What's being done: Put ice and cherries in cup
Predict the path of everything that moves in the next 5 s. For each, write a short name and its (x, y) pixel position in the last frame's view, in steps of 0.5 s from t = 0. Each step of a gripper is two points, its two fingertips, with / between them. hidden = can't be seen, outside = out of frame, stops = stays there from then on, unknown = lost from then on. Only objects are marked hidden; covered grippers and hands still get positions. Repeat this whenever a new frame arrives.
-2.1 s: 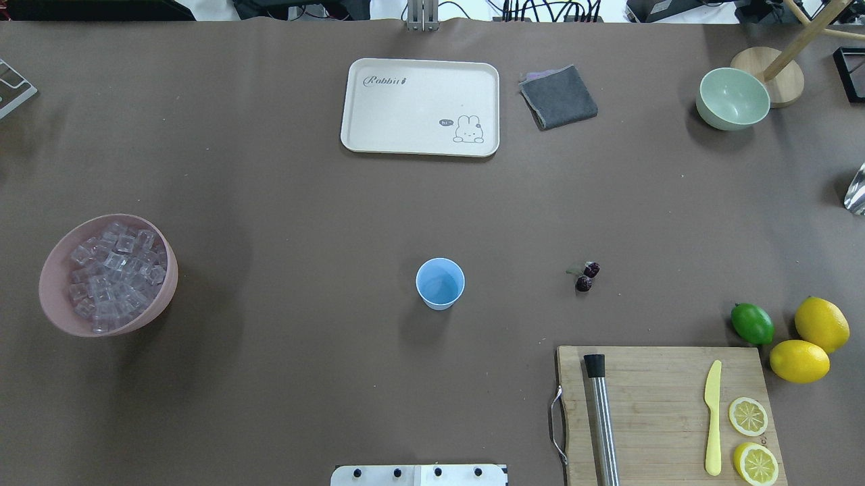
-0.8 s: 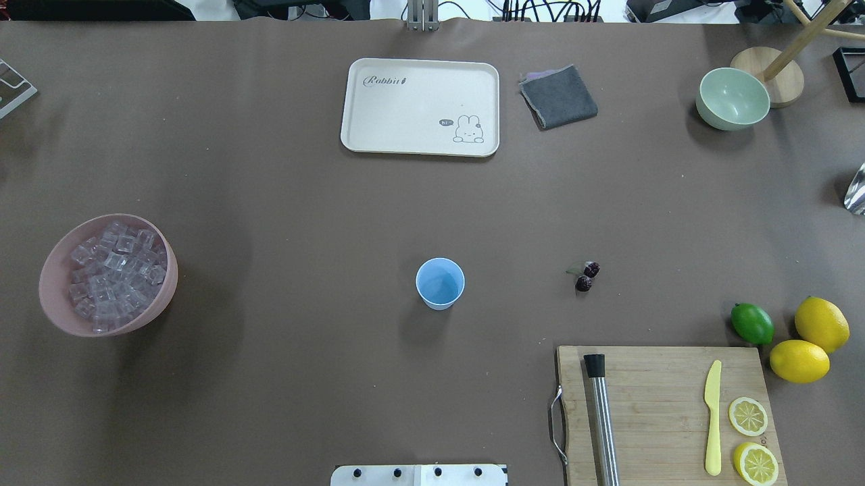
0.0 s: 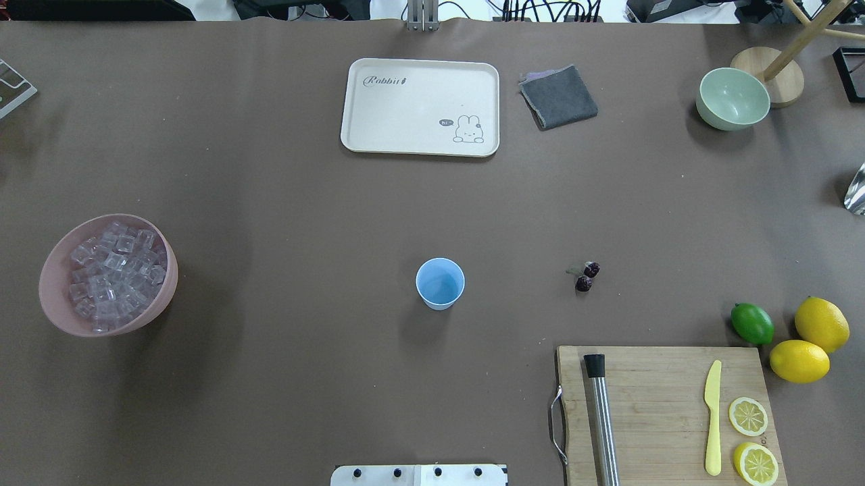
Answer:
robot's left gripper: outside outside outside/(15, 204) (11, 204)/(60, 214) (63, 228)/(109, 246) (79, 240)/(112, 255) (95, 246)/(128, 263) (96, 248)/(126, 265) (93, 249)/(123, 266) (96, 251)/(122, 265) (100, 254)/(125, 268)

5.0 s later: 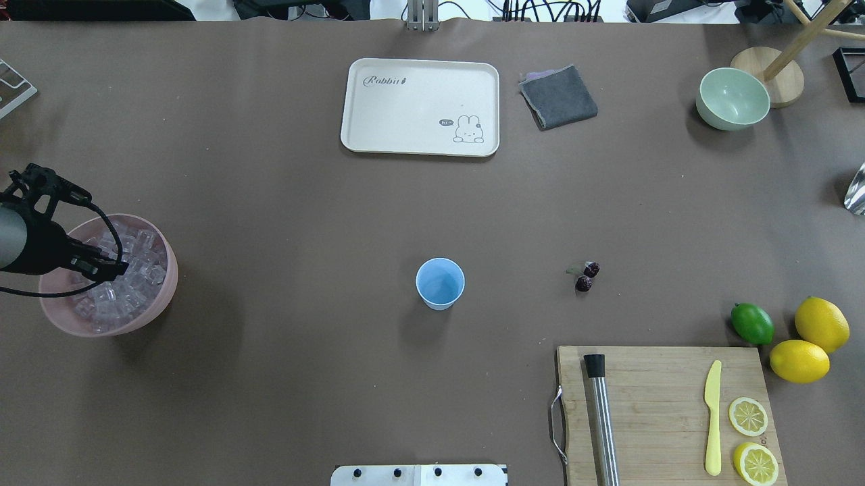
clear ice cube: hidden (116, 265) (114, 263) (98, 243) (153, 227) (241, 214) (322, 209) (379, 235) (435, 261) (450, 270) (446, 276)
robot's left gripper: (100, 254)/(125, 268) (103, 254)/(123, 265) (108, 257)/(120, 263) (99, 247)/(111, 253) (110, 199)/(123, 204) (196, 163)/(207, 162) (326, 213)/(339, 211) (420, 237)/(433, 234) (438, 263)/(451, 261) (435, 270)/(449, 267) (415, 266)/(454, 259)

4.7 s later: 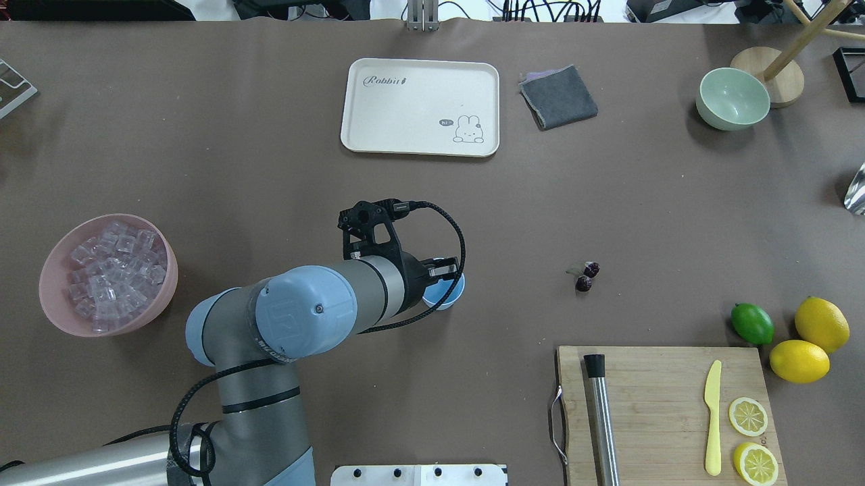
clear ice cube: (449, 271) (445, 279) (441, 286) (437, 294) stops
robot's left gripper: (432, 268)/(447, 265) (403, 266)/(456, 257) (319, 255)/(377, 250) (160, 231)/(220, 237) (89, 236)/(149, 244) (63, 222)/(115, 236) (85, 212)/(134, 225) (91, 217)/(132, 228) (96, 224)/(136, 236) (105, 236)/(145, 249) (114, 245)/(138, 253)

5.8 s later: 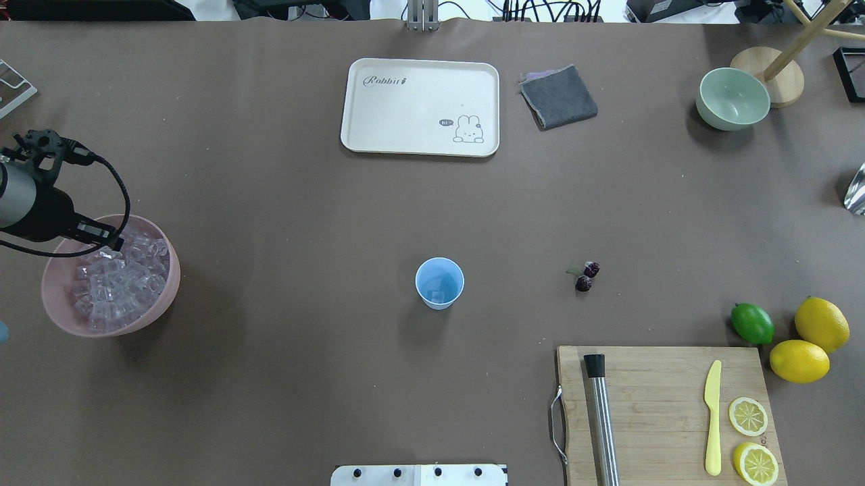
clear ice cube: (114, 251) (137, 190) (234, 151) (402, 225) (443, 256) (447, 270) (449, 278) (450, 282) hidden hidden (441, 285)
robot's left gripper: (108, 241)/(120, 244) (102, 190)/(115, 193) (235, 139)/(248, 138) (394, 213)/(408, 212) (429, 238)/(442, 237) (432, 250)/(445, 249) (434, 258)/(447, 257) (435, 264)/(450, 263) (421, 271)/(466, 268) (350, 228)/(405, 221) (223, 161)/(279, 154)

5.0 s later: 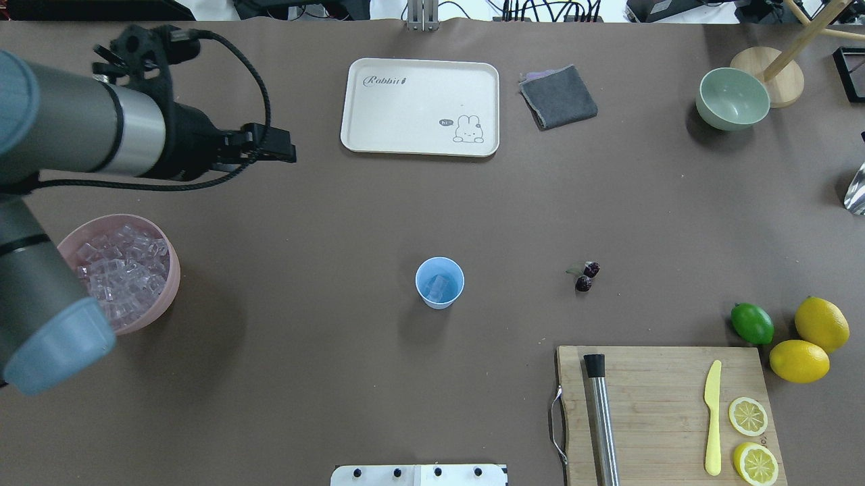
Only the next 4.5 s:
robot's left gripper: (232, 164)/(289, 156) (122, 168)/(180, 169) (69, 205)/(129, 212) (75, 230)/(131, 240) (92, 243)/(140, 266) (102, 241)/(143, 270) (124, 245)/(154, 267) (132, 249)/(160, 270) (132, 251)/(158, 270) (122, 257)/(148, 277)
robot's right gripper: outside outside outside (854, 139)/outside stops

